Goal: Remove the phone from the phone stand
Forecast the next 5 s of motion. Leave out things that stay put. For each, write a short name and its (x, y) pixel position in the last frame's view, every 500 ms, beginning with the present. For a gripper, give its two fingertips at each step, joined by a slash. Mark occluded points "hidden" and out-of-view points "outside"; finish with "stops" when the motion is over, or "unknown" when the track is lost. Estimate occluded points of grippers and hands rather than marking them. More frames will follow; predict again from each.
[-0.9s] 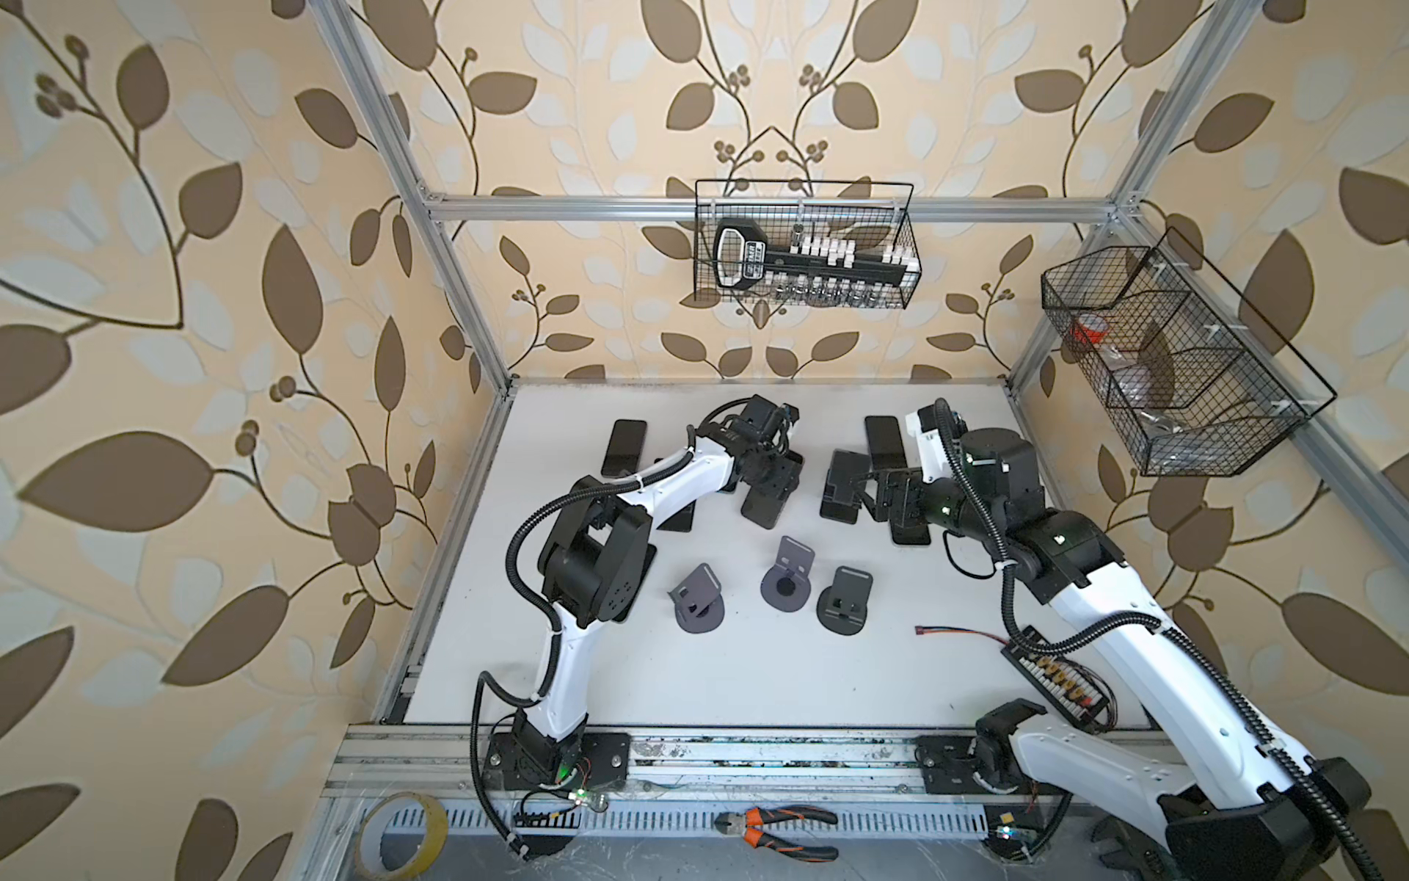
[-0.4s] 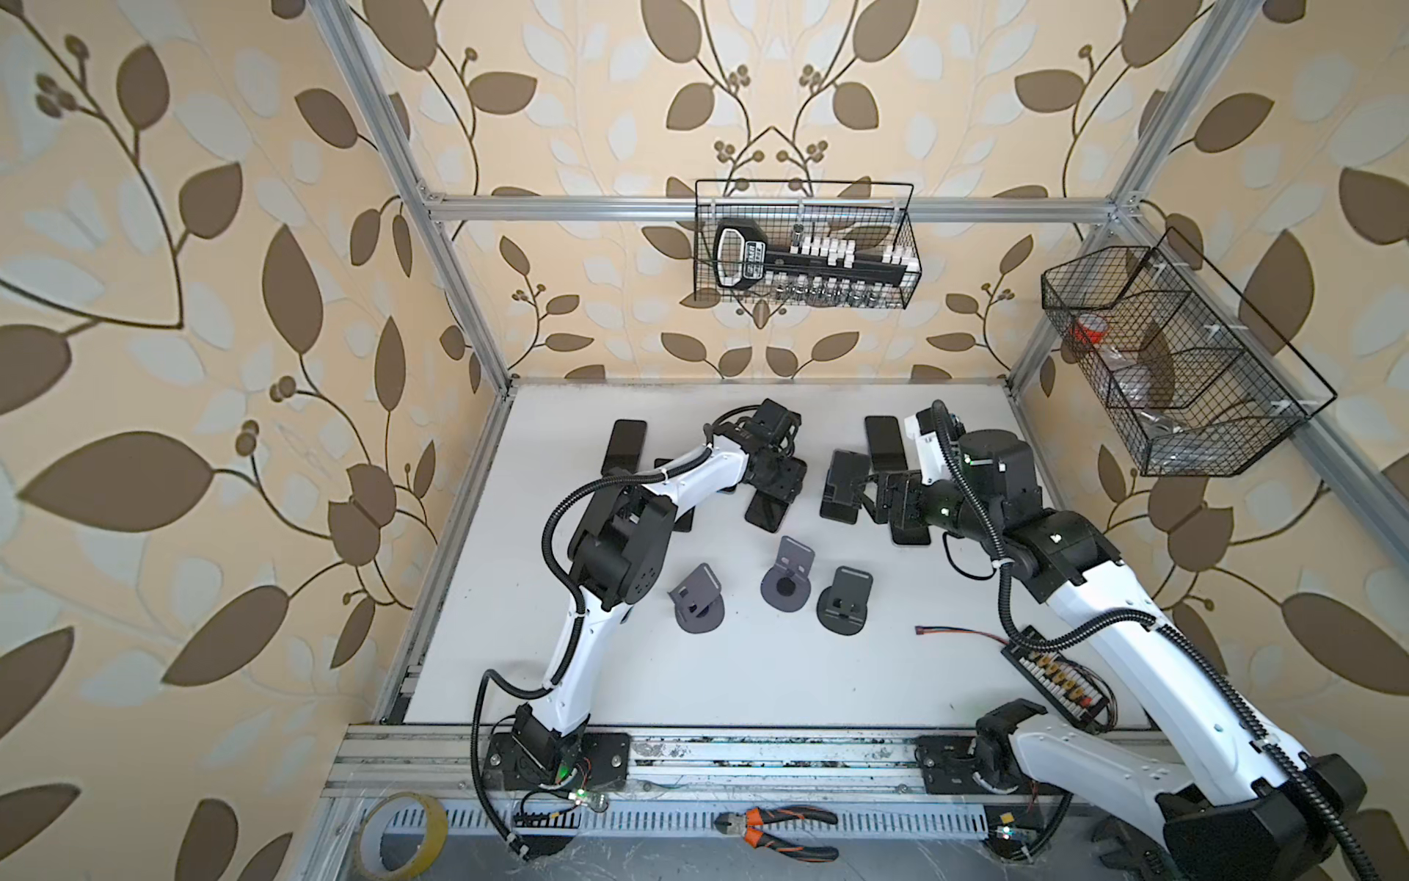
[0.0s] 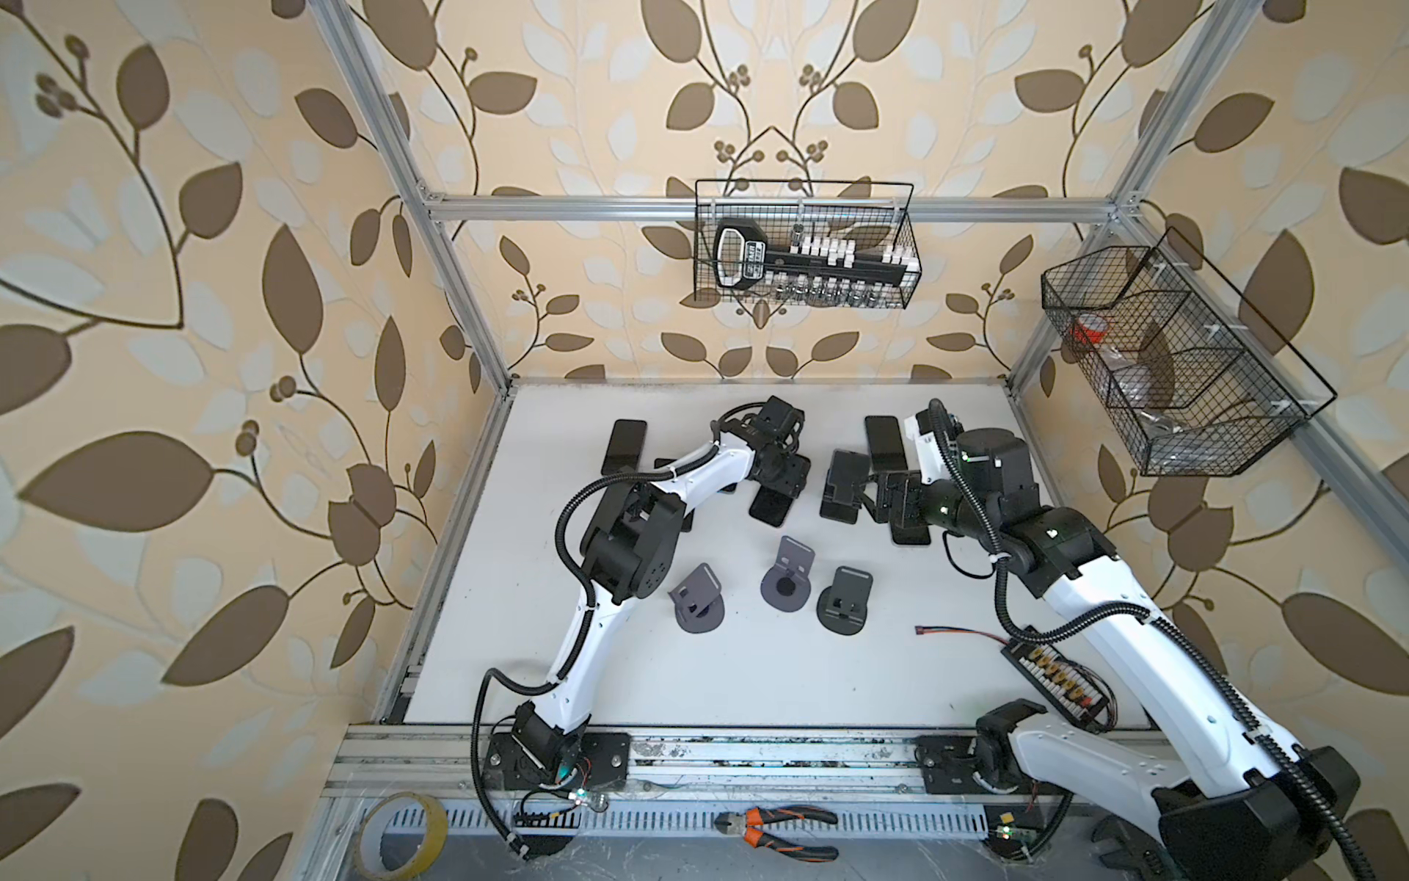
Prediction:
robot's left gripper: (771, 474)/(803, 485) (770, 481)/(802, 492) (770, 479)/(801, 490) (766, 478)/(801, 489) (761, 466)/(800, 479) (713, 425)/(760, 439) (557, 475)/(617, 474) (533, 503)/(591, 493) (536, 513)/(588, 497) (549, 522)/(599, 508) (553, 519)/(604, 507)
robot's right gripper: (854, 485)/(897, 482) (857, 489)/(901, 487) (857, 492)/(902, 490) (855, 490)/(899, 487) (859, 476)/(902, 474) (869, 453)/(916, 453) (910, 462)/(965, 470) (954, 476)/(1010, 495) (952, 490)/(1009, 508) (931, 499)/(986, 510) (918, 494)/(973, 498)

